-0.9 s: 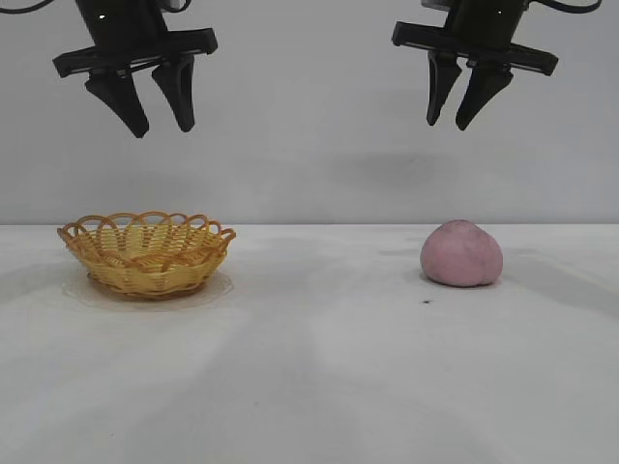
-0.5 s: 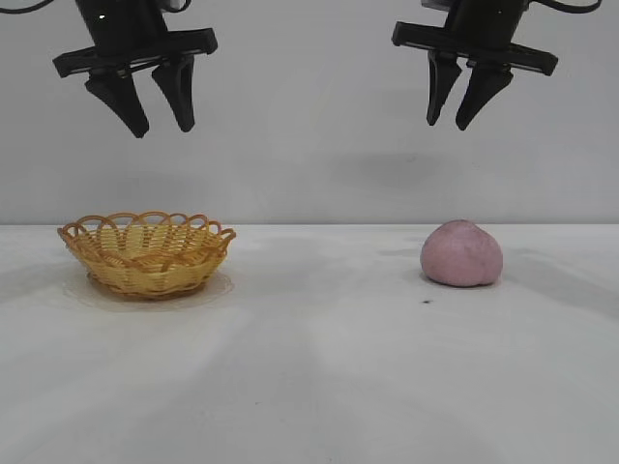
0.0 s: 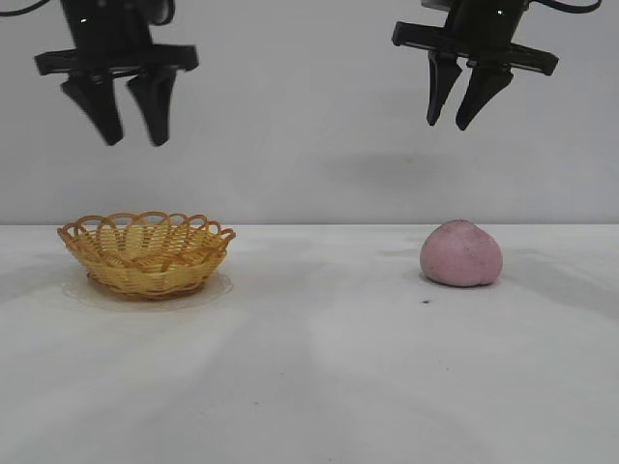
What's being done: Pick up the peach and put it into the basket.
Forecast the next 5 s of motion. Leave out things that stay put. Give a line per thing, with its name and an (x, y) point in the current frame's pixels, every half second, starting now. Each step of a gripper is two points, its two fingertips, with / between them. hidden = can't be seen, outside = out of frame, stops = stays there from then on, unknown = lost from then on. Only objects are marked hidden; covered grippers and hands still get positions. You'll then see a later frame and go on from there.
yellow wicker basket: (147, 256) (204, 249) (261, 242) (305, 245) (299, 282) stops
left gripper: (111, 144)/(159, 145) (141, 180)/(177, 172) (171, 215)/(195, 200) (191, 254)/(211, 230) (165, 282)/(205, 253) (108, 187)/(157, 169) outside outside outside outside outside
right gripper: (431, 125)/(461, 130) (432, 125)/(462, 130) (433, 126)/(463, 130) (433, 127)/(464, 130) (433, 127)/(464, 130) (432, 127)/(462, 130) (429, 128)/(458, 133) (434, 143)/(463, 147) (435, 170)/(465, 172) (433, 214)/(461, 213) (435, 251)/(457, 248)

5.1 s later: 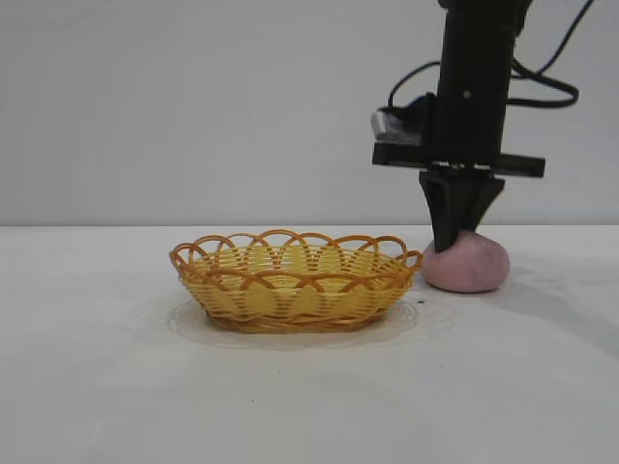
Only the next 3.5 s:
pink peach: (465, 261) (358, 151) (293, 175) (287, 219) (280, 264) stops
right gripper: (441, 251)/(455, 248) (343, 129)/(358, 125) (285, 146)/(301, 142) (337, 156)/(374, 154) (389, 166)/(447, 165) (522, 174)/(573, 172) (570, 160)/(617, 158) outside

